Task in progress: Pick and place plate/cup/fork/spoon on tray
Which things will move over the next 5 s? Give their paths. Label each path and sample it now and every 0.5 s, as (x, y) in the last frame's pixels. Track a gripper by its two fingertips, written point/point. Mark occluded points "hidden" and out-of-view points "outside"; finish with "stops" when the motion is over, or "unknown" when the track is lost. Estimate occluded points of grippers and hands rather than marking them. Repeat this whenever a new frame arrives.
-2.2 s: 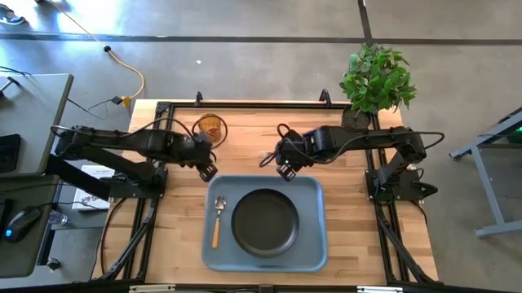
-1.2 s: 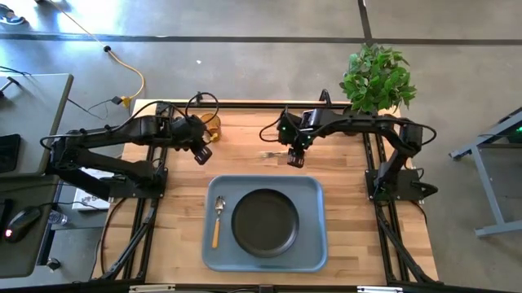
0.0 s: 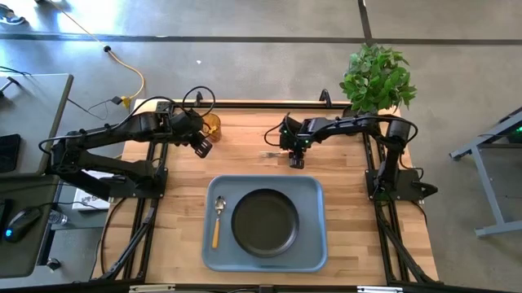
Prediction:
fork with pink handle: (284, 155) (287, 153) (287, 151) (277, 153) (259, 160) (246, 167) (237, 172) (229, 177) (234, 188) (238, 199) (242, 202)
robot's left gripper: (200, 134)/(204, 138) (200, 134)/(204, 138) (200, 134)/(204, 138) (200, 134)/(204, 138) (201, 134)/(204, 139) (200, 134)/(203, 138) (186, 132)/(189, 137) (182, 131)/(185, 136) (182, 131)/(185, 136) (182, 131)/(185, 136) (185, 153)/(187, 157)
robot's right gripper: (289, 157)/(290, 150) (290, 154)/(291, 152) (289, 154)/(290, 153) (281, 159)/(282, 159) (254, 170)/(256, 170) (244, 177)/(245, 177) (245, 176)/(246, 176) (228, 188)/(230, 188) (219, 214)/(221, 214) (230, 221)/(232, 222) (249, 207)/(251, 207)

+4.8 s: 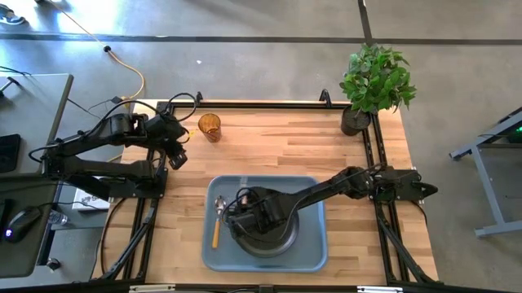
fork with pink handle: (241, 205) (245, 198) (249, 192) (254, 183) (264, 166) (268, 154) stops
robot's left gripper: (182, 146)/(184, 150) (189, 162)/(191, 167) (199, 174)/(200, 179) (209, 187)/(211, 192) (219, 194)/(220, 199) (225, 198)/(225, 203) (228, 200)/(229, 204) (231, 200)/(232, 205) (231, 201)/(232, 206) (233, 203)/(234, 208) (238, 204)/(238, 209)
robot's right gripper: (243, 211)/(245, 211) (252, 204)/(254, 204) (250, 201)/(252, 201) (254, 188)/(256, 188) (266, 174)/(268, 174) (268, 163)/(270, 163) stops

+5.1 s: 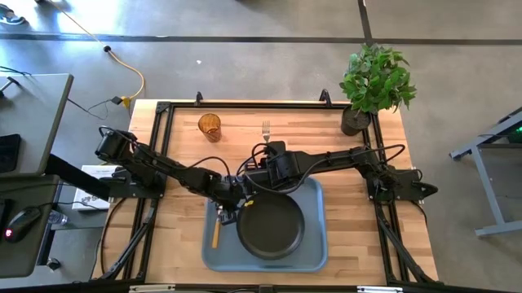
fork with pink handle: (268, 153) (263, 156) (247, 170) (229, 188) (220, 208) (223, 221) (226, 225) (229, 226) stops
robot's left gripper: (238, 204)/(238, 209) (228, 193)/(229, 198) (214, 179)/(215, 185) (201, 173)/(201, 179) (197, 169)/(197, 174) stops
robot's right gripper: (268, 162)/(270, 162) (263, 165)/(265, 165) (248, 179)/(250, 179) (227, 196)/(229, 197) (218, 218)/(219, 218) (221, 229)/(223, 230) (224, 233)/(226, 234) (228, 231)/(230, 232) stops

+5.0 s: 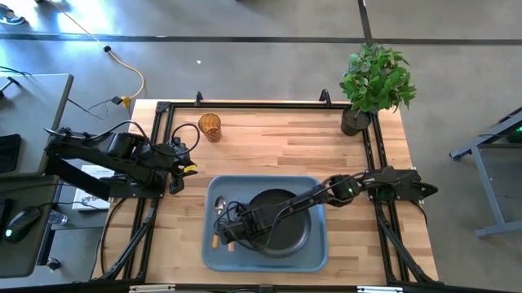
robot's left gripper: (197, 166)/(197, 172) (197, 166)/(197, 172) (197, 166)/(197, 172) (197, 166)/(197, 172) (197, 166)/(197, 172) (197, 166)/(197, 172) (197, 159)/(198, 164) (196, 150)/(198, 155) (195, 143)/(197, 148) stops
robot's right gripper: (231, 232)/(233, 233) (229, 231)/(230, 232) (227, 232)/(232, 233) (226, 232)/(231, 233) (225, 232)/(229, 233) (223, 226)/(227, 226) (237, 202)/(241, 201) (269, 174)/(272, 172) (294, 177)/(297, 174) (310, 183)/(313, 181) (309, 199)/(312, 196)

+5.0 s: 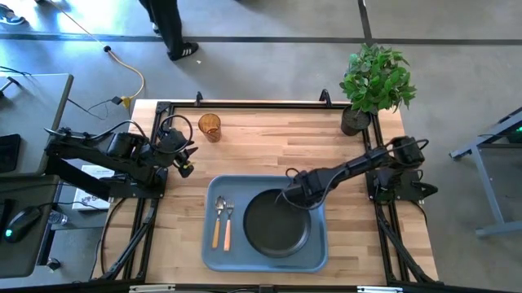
robot's left gripper: (194, 142)/(197, 147) (194, 142)/(197, 146) (194, 141)/(197, 146) (194, 141)/(197, 146) (193, 138)/(196, 142) (187, 127)/(191, 130) (190, 109)/(194, 113) (200, 99)/(205, 105) (206, 113)/(208, 119) (209, 120)/(210, 127) (207, 128)/(208, 134)
robot's right gripper: (309, 199)/(312, 196) (308, 202)/(311, 200) (300, 205)/(304, 203) (300, 199)/(303, 197) (274, 172)/(276, 170) (255, 139)/(257, 137) (256, 129)/(257, 128) stops

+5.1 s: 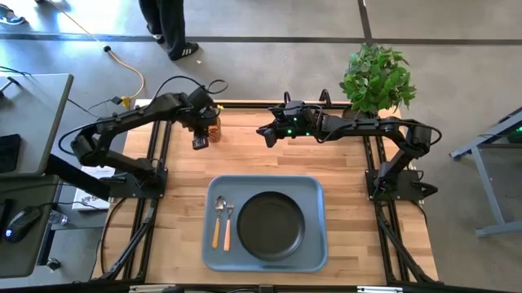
amber cup: (210, 128) (213, 127) (217, 127) (225, 125) (249, 122) (254, 136) (254, 151) hidden hidden hidden (254, 154)
robot's left gripper: (207, 130)/(208, 136) (208, 131)/(208, 136) (209, 134)/(209, 135) (221, 136)/(221, 137) (241, 132)/(241, 133) (246, 146)/(246, 147) (248, 160)/(248, 160) (248, 161)/(248, 161) (249, 162)/(247, 164) (249, 158)/(247, 162) (245, 148)/(243, 152)
robot's right gripper: (257, 131)/(258, 129) (257, 131)/(259, 130) (257, 131)/(259, 129) (266, 108)/(269, 107) (272, 100)/(274, 99) (273, 101)/(276, 100) (274, 103)/(276, 102) (274, 105)/(277, 104) (274, 105)/(277, 104) (274, 105)/(277, 104) (273, 101)/(276, 100)

